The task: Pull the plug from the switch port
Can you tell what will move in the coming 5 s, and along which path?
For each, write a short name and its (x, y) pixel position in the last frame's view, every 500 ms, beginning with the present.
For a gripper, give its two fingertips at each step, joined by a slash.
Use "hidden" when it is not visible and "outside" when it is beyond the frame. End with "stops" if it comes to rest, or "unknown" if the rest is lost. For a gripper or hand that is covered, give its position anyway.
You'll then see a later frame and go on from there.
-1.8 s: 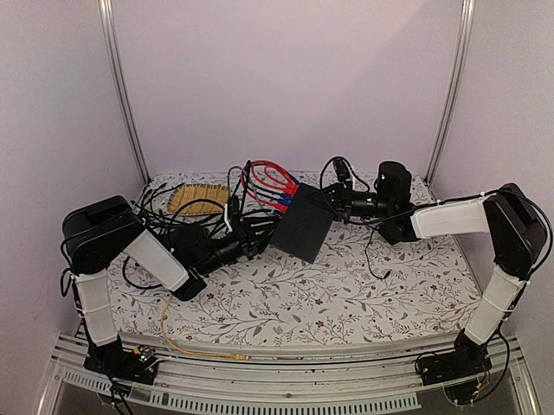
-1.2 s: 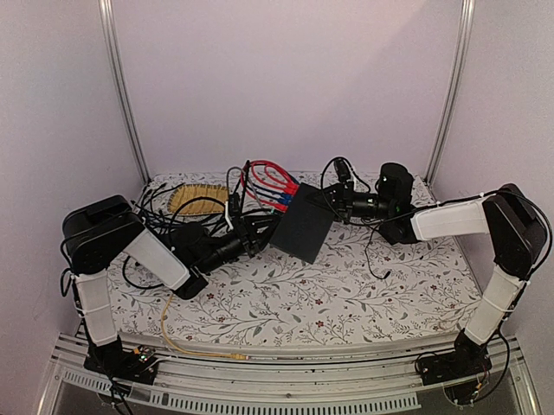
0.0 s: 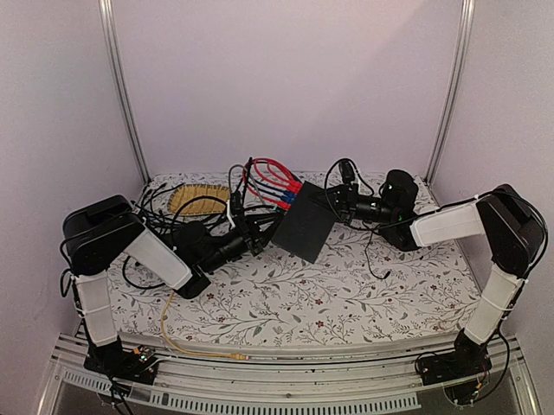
black network switch with red and blue cable loops: (305, 221) (307, 222) (306, 225) (305, 225) (307, 222) (307, 214) (305, 193) (303, 180) (304, 176) (304, 174) (307, 167)
grey ethernet cable: (245, 188) (247, 188) (244, 191) (236, 195) (228, 199) (237, 203) (262, 207) (287, 214) (298, 222) (295, 226) (289, 226)
black ethernet cable: (246, 201) (248, 201) (245, 203) (239, 205) (237, 206) (245, 206) (260, 205) (280, 207) (293, 211) (288, 213) (273, 205)
robot's left gripper: (283, 218)/(283, 217) (285, 219)/(284, 217) (282, 220)/(282, 219) (273, 224)/(273, 222) (265, 224)/(265, 223) (273, 227)/(272, 226) (287, 234)/(287, 232) (302, 248)/(303, 247) (307, 262)/(307, 261) (299, 279)/(299, 279) (296, 277)/(296, 277)
robot's right gripper: (310, 198)/(309, 202) (312, 198)/(311, 203) (312, 199)/(311, 204) (311, 200)/(310, 205) (313, 197)/(312, 201) (314, 193)/(312, 197) (311, 161)/(308, 165) (309, 154)/(307, 158) (309, 153)/(307, 157) (311, 150)/(309, 154) (314, 142)/(312, 146)

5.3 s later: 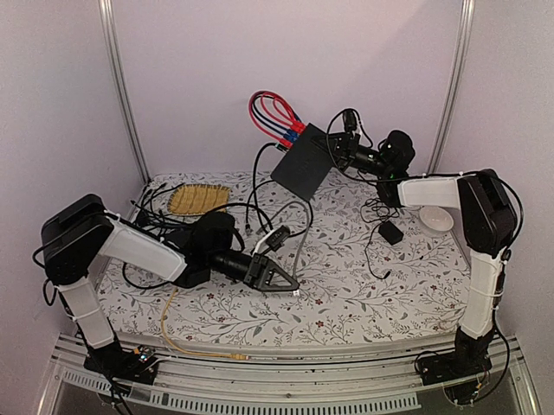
black network switch with red and blue cable loops: (306, 163) (308, 154) (311, 150) (317, 149) (327, 148) (336, 147) (341, 152) (344, 152) (345, 154) (344, 157) (341, 163)
grey ethernet cable: (291, 230) (305, 228) (327, 234) (346, 235) (366, 236) (386, 238) (393, 239) (391, 239) stops
black ethernet cable: (272, 199) (274, 192) (276, 188) (278, 186) (283, 185) (291, 184) (294, 185) (296, 185) (296, 185) (297, 188) (297, 191)
robot's left gripper: (297, 289)/(297, 289) (311, 290)/(312, 291) (319, 301)/(320, 302) (327, 304)/(327, 306) (350, 287)/(351, 289) (357, 285)/(357, 288) (362, 282)/(363, 284) (359, 271)/(363, 287) (347, 273)/(354, 291) (334, 263)/(345, 280) (288, 212)/(296, 215)
robot's right gripper: (314, 139)/(312, 143) (318, 131)/(316, 135) (322, 126)/(320, 131) (327, 129)/(325, 134) (338, 123)/(336, 127) (349, 124)/(346, 128) (352, 130)/(349, 134) (356, 130)/(353, 135) (356, 133)/(354, 137) (355, 134)/(353, 139) (350, 140)/(349, 145)

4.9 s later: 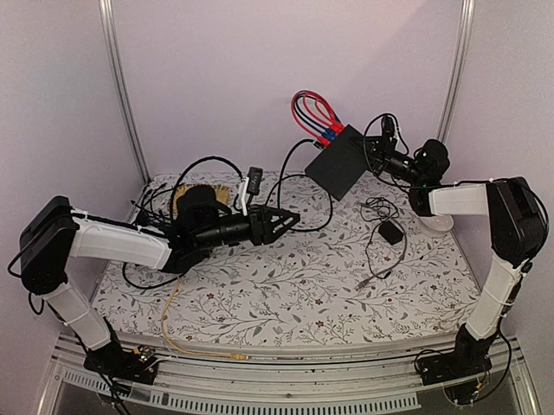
black network switch with red and blue cable loops: (341, 163) (337, 168) (336, 169) (335, 170) (332, 178) (329, 180) (325, 182) (322, 184) stops
black ethernet cable: (297, 191) (296, 195) (295, 195) (295, 196) (292, 201) (290, 204) (287, 207) (284, 210) stops
robot's left gripper: (291, 216)/(299, 219) (277, 197)/(272, 187) (248, 164)/(260, 164) (244, 169)/(268, 173) (275, 180)/(281, 178) (290, 190)/(289, 182) (293, 184)/(293, 178) (293, 178)/(292, 174) (292, 176)/(292, 173) (295, 172)/(295, 170) (300, 174)/(300, 172)
robot's right gripper: (351, 140)/(349, 145) (347, 144)/(345, 149) (346, 146)/(344, 150) (346, 145)/(344, 150) (341, 155)/(339, 160) (341, 154)/(339, 159) (335, 158)/(333, 162) (332, 159)/(330, 163) (330, 160)/(328, 164) stops

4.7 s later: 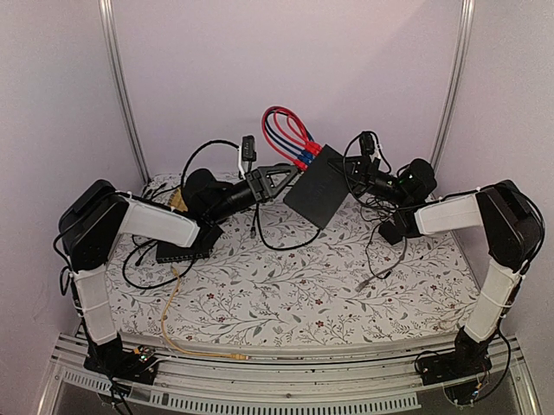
black ethernet cable: (282, 211) (282, 211) (282, 211) (282, 211) (282, 210) (281, 211) (280, 213) (279, 214) (276, 214) (271, 214) (269, 214)
robot's left gripper: (296, 172)/(297, 170) (300, 173)/(301, 172) (301, 172)/(302, 171) (302, 172)/(302, 171) (303, 171)/(303, 170) (301, 174)/(301, 172) (298, 177)/(299, 175) (297, 178)/(297, 177) (295, 177)/(295, 175) (286, 171)/(287, 169) (283, 171)/(284, 170)

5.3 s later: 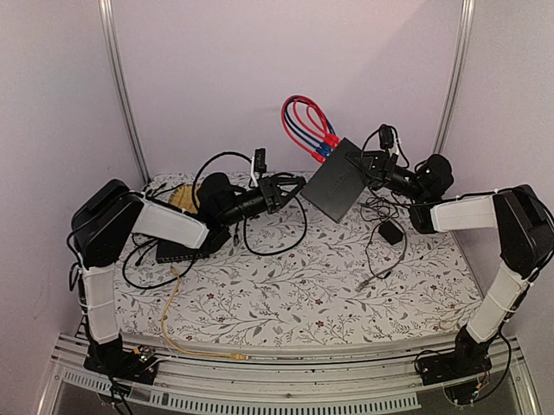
black network switch with red and blue cable loops: (337, 180) (348, 171) (355, 170) (360, 172) (362, 177) (363, 181) (363, 179) (360, 175) (345, 174) (328, 179) (317, 183)
black ethernet cable: (272, 218) (306, 225) (333, 235) (346, 239) (350, 241) (354, 243) stops
robot's left gripper: (302, 183)/(303, 182) (339, 193)/(339, 192) (364, 212)/(363, 211) (372, 214)/(371, 213) (379, 231)/(378, 230) (375, 247)/(373, 237) (361, 245)/(361, 230) (339, 227)/(339, 212) (304, 206)/(303, 193) (281, 189)/(277, 181) (277, 182)/(273, 179)
robot's right gripper: (348, 155)/(345, 159) (360, 147)/(357, 150) (368, 144)/(365, 147) (371, 146)/(368, 150) (372, 149)/(369, 153) (373, 154)/(371, 158) (371, 157)/(370, 161) (371, 147)/(369, 151) (352, 148)/(351, 152) (334, 153)/(333, 157) (323, 157)/(322, 161)

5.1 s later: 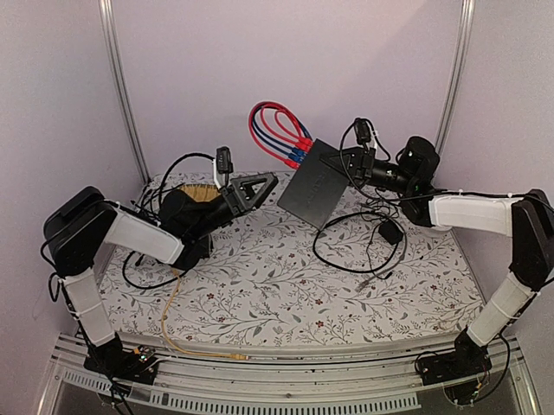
robot's left gripper: (276, 179)/(273, 177) (280, 174)/(278, 173) (283, 167)/(282, 166) (288, 167)/(288, 166) (290, 170)/(289, 169) (289, 168)/(289, 167) (290, 167)/(290, 166) stops

